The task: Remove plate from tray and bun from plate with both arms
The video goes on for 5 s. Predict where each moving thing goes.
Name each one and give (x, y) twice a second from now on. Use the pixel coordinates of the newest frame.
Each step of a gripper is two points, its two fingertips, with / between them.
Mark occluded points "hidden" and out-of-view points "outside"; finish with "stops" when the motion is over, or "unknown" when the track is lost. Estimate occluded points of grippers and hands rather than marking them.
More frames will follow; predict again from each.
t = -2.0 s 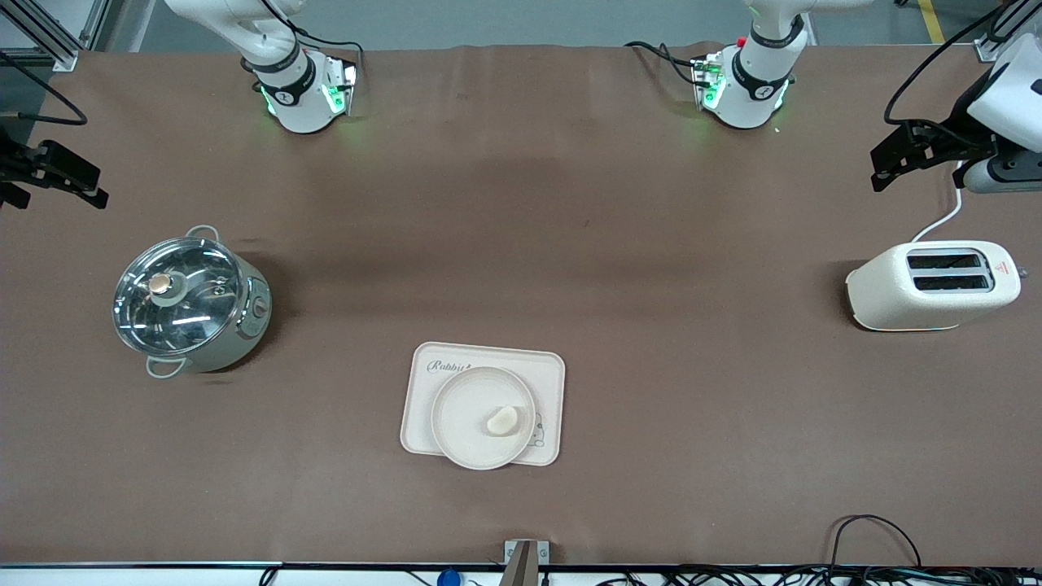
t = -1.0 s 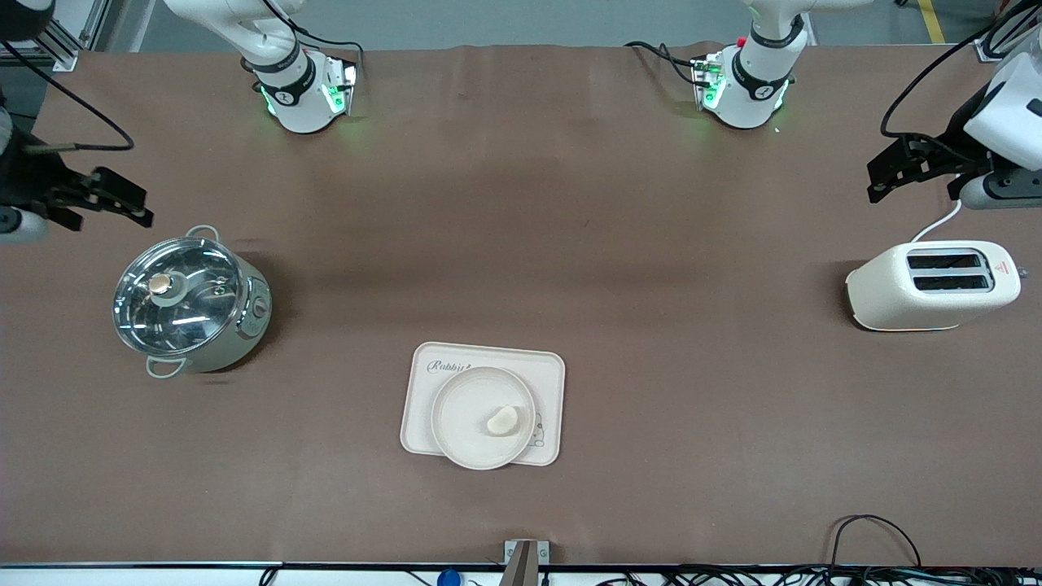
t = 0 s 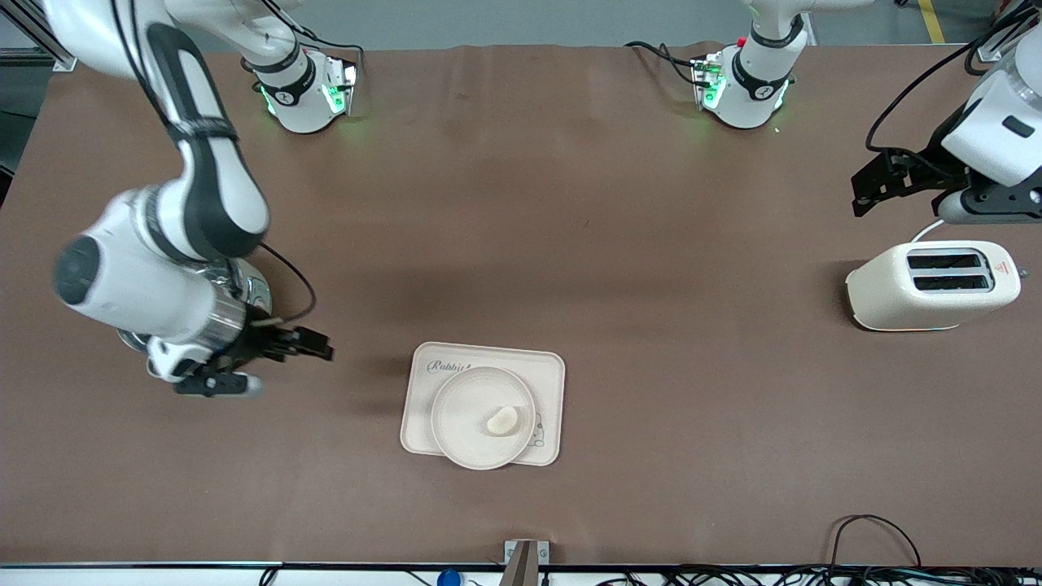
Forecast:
round cream plate: (484, 418) (484, 418) (484, 418) (490, 422) (497, 426) (497, 383) (496, 335) (495, 295) stops
small pale bun: (503, 420) (503, 420) (503, 420) (508, 432) (514, 445) (513, 403) (511, 355) (510, 314) stops
robot's left gripper: (859, 211)/(932, 210) (835, 219)/(906, 221) (838, 222)/(909, 223) (841, 223)/(912, 224) (840, 224)/(910, 224) (836, 223)/(907, 224) (760, 227)/(824, 226) (649, 251)/(703, 239) (557, 282)/(598, 258) (533, 294)/(570, 269) (506, 302)/(541, 279)
robot's right gripper: (280, 355)/(325, 353) (375, 395)/(413, 399) (415, 408)/(451, 414) (433, 416)/(448, 419) (450, 419)/(451, 420) (464, 379)/(465, 379) (458, 297)/(460, 297) (449, 291)/(451, 291) (454, 289)/(458, 289) (435, 301)/(462, 303) (396, 329)/(431, 332)

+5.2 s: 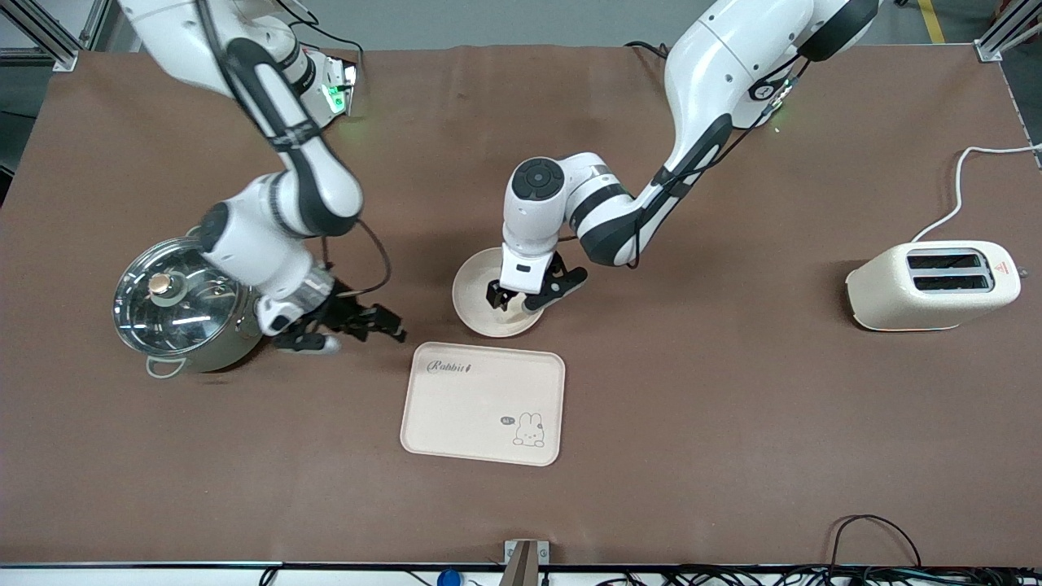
small pale bun: (516, 311) (516, 311) hidden hidden hidden (656, 392) (714, 401) stops
robot's left gripper: (503, 307)/(538, 286) (499, 319)/(529, 302) (504, 318)/(526, 306) (509, 316)/(515, 313) (548, 344)/(554, 339) (664, 399)/(670, 394) (717, 409)/(727, 400) (711, 423)/(743, 396) (755, 423)/(802, 401) (837, 348)/(899, 332) (894, 256)/(970, 251)
robot's right gripper: (363, 338)/(399, 339) (232, 313)/(277, 307) (107, 241)/(168, 236) outside/(71, 209) outside/(70, 215) outside/(73, 215) (6, 214)/(79, 215) (21, 216)/(94, 215) stops

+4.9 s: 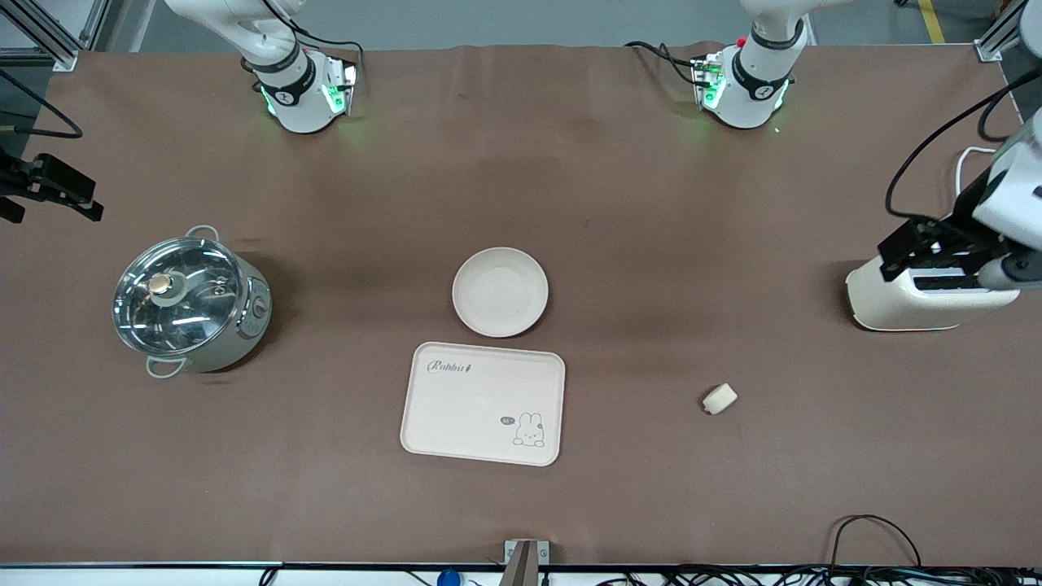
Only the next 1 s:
robot's left gripper: (887, 277)/(961, 271) (880, 211)/(953, 209) (865, 177)/(936, 178)

